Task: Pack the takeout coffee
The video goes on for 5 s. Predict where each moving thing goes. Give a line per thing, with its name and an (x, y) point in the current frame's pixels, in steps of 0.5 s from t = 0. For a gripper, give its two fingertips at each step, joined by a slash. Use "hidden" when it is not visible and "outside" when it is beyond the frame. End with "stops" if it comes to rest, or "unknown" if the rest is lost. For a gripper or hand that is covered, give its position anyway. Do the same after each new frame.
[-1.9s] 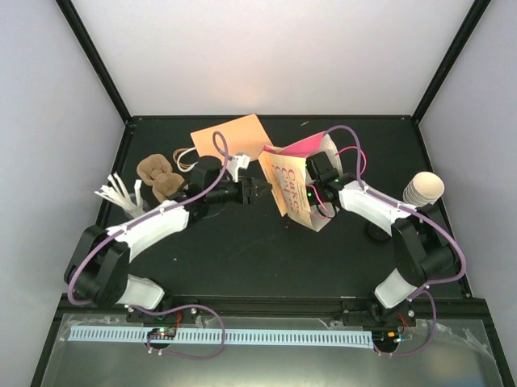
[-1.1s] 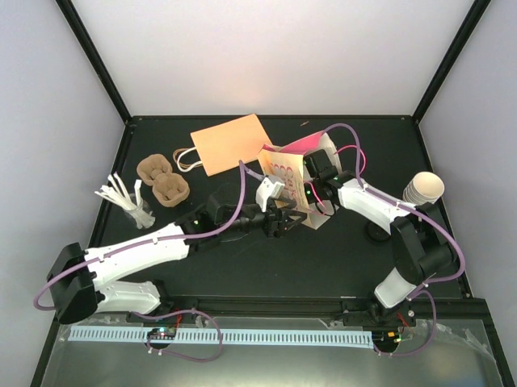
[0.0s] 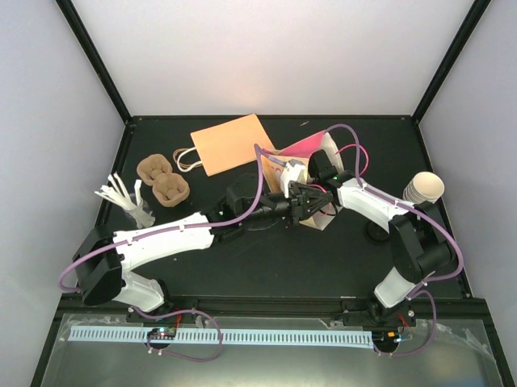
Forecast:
tan and pink printed paper bag: (304, 179) (307, 181) (310, 180) (314, 179) (317, 180) (319, 180) (319, 180) (325, 195) (325, 200) (321, 202) (319, 201)
left gripper: (333, 196)/(332, 199) (338, 197)/(337, 201) (337, 195)/(336, 198) (333, 195)/(333, 198) (329, 195)/(328, 198) (326, 195)/(325, 198) (322, 193)/(322, 196) (320, 194)/(319, 197) (320, 195)/(319, 198) (319, 201)/(324, 212) (267, 200)/(278, 214)
right gripper: (289, 182)/(291, 189) (292, 182)/(294, 189) (292, 181)/(294, 188) (292, 181)/(292, 187) (292, 181)/(292, 187) (292, 181)/(292, 187) (292, 181)/(292, 187) (296, 194)/(296, 201) (296, 197)/(296, 204) stops

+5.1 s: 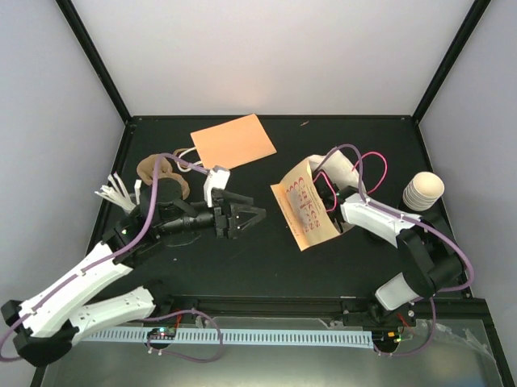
tan and pink printed paper bag: (318, 201) (317, 201) (318, 202) (318, 203) (315, 204) (313, 207) (312, 213) (312, 217) (310, 219) (308, 219) (307, 214)
left gripper: (254, 200)/(266, 214) (268, 214)/(270, 218) (278, 208)/(279, 212) (280, 205)/(280, 208) (276, 205)/(276, 208) (273, 210)/(273, 213) (271, 204)/(274, 210) (269, 182)/(280, 196) (287, 159)/(293, 180) (306, 161)/(309, 175) (310, 163)/(310, 166)
right gripper: (294, 201)/(296, 207) (294, 201)/(296, 208) (294, 202)/(296, 209) (294, 203)/(296, 209) (294, 205)/(296, 212) (295, 209)/(298, 215) (297, 213)/(301, 219) (299, 215)/(303, 221) (299, 216)/(303, 222) (297, 215)/(301, 221) (295, 211)/(298, 217)

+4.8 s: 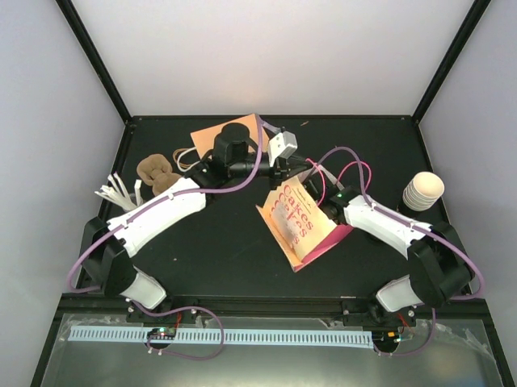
tan and pink printed paper bag: (305, 217) (309, 209) (313, 202) (315, 196) (316, 192) (317, 188) (316, 189) (315, 193) (310, 197) (302, 198) (297, 201)
left gripper: (311, 163)/(311, 166) (307, 163)/(307, 166) (303, 162)/(303, 165) (299, 164)/(299, 167) (295, 166)/(295, 169) (292, 169)/(292, 172) (286, 179)/(286, 183) (279, 193)/(279, 196) (276, 201)/(276, 204) (276, 204)/(276, 207) (271, 202)/(271, 205)
right gripper: (295, 214)/(299, 219) (294, 206)/(297, 212) (293, 198)/(295, 205) (291, 194)/(293, 200) (290, 191)/(291, 198) (288, 189)/(289, 196) (287, 193)/(289, 200) (287, 199)/(290, 206) (285, 204)/(288, 210) (279, 203)/(282, 210) (276, 205)/(279, 212)

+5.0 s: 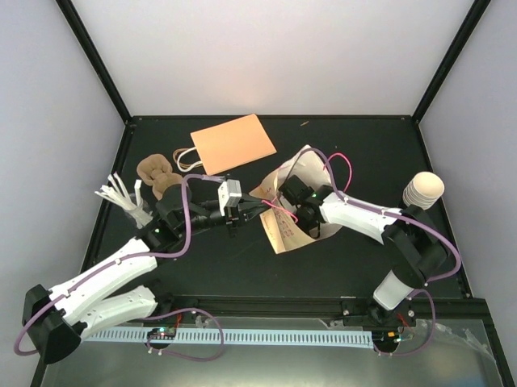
tan and pink printed paper bag: (296, 202) (293, 208) (293, 206) (298, 203) (302, 200) (303, 200) (303, 208) (306, 210) (306, 211) (304, 211) (300, 213)
left gripper: (271, 202)/(271, 205) (275, 192)/(275, 195) (282, 177)/(282, 180) (281, 177)/(281, 180) (281, 177)/(281, 181) (280, 177)/(281, 182) (272, 175)/(278, 189) (241, 189)/(258, 203) (256, 204)/(262, 211) stops
right gripper: (275, 206)/(279, 212) (271, 211)/(273, 218) (270, 210)/(272, 216) (272, 207)/(274, 213) (273, 205)/(275, 211) (273, 205)/(275, 211) (274, 209)/(276, 216) (278, 211)/(280, 218) (280, 212)/(281, 218) (281, 213)/(283, 220) (285, 217)/(287, 223)

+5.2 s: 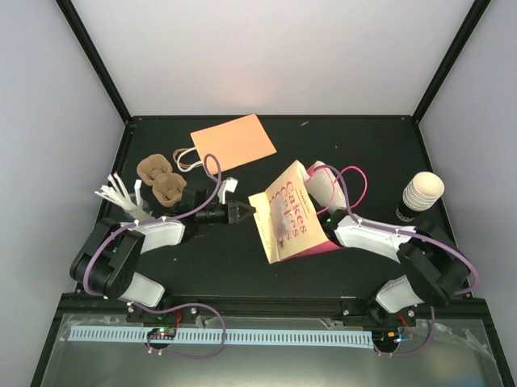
tan and pink printed paper bag: (298, 214) (298, 215) (298, 215) (298, 215) (296, 218) (292, 230) stops
left gripper: (256, 209)/(256, 212) (254, 213)/(254, 216) (253, 216)/(253, 219) (251, 217)/(251, 220) (241, 212)/(241, 216) (232, 211)/(232, 215) (235, 207)/(236, 211) (237, 195)/(241, 202) (238, 169)/(249, 184) (249, 165)/(259, 181) (260, 165)/(262, 171)
right gripper: (288, 219)/(290, 226) (289, 221)/(291, 227) (289, 221)/(291, 227) (288, 221)/(290, 227) (283, 223)/(286, 229) (281, 233)/(285, 239) (283, 233)/(287, 239) (284, 233)/(288, 240) (283, 234)/(287, 240) (282, 234)/(286, 241) (280, 233)/(283, 239)

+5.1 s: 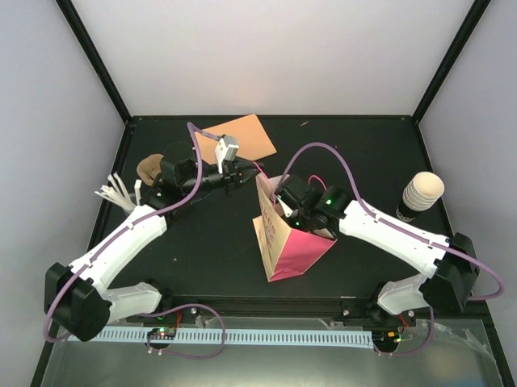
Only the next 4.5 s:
tan and pink printed paper bag: (293, 227) (283, 227) (269, 227) (266, 221) (275, 204) (290, 216) (292, 220) (289, 226) (283, 235) (285, 235)
left gripper: (263, 164)/(263, 168) (264, 173)/(264, 176) (261, 190)/(261, 193) (258, 205)/(258, 208) (268, 217)/(268, 221) (263, 212)/(267, 235) (244, 200)/(247, 213) (233, 194)/(234, 198) (234, 202)/(235, 206) (237, 215)/(237, 219)
right gripper: (279, 232)/(283, 239) (269, 231)/(272, 237) (256, 230)/(260, 236) (251, 222)/(255, 228) (261, 212)/(266, 218) (276, 223)/(281, 229) (278, 228)/(283, 234) (277, 235)/(282, 241) (274, 243)/(279, 248) (275, 243)/(280, 248)

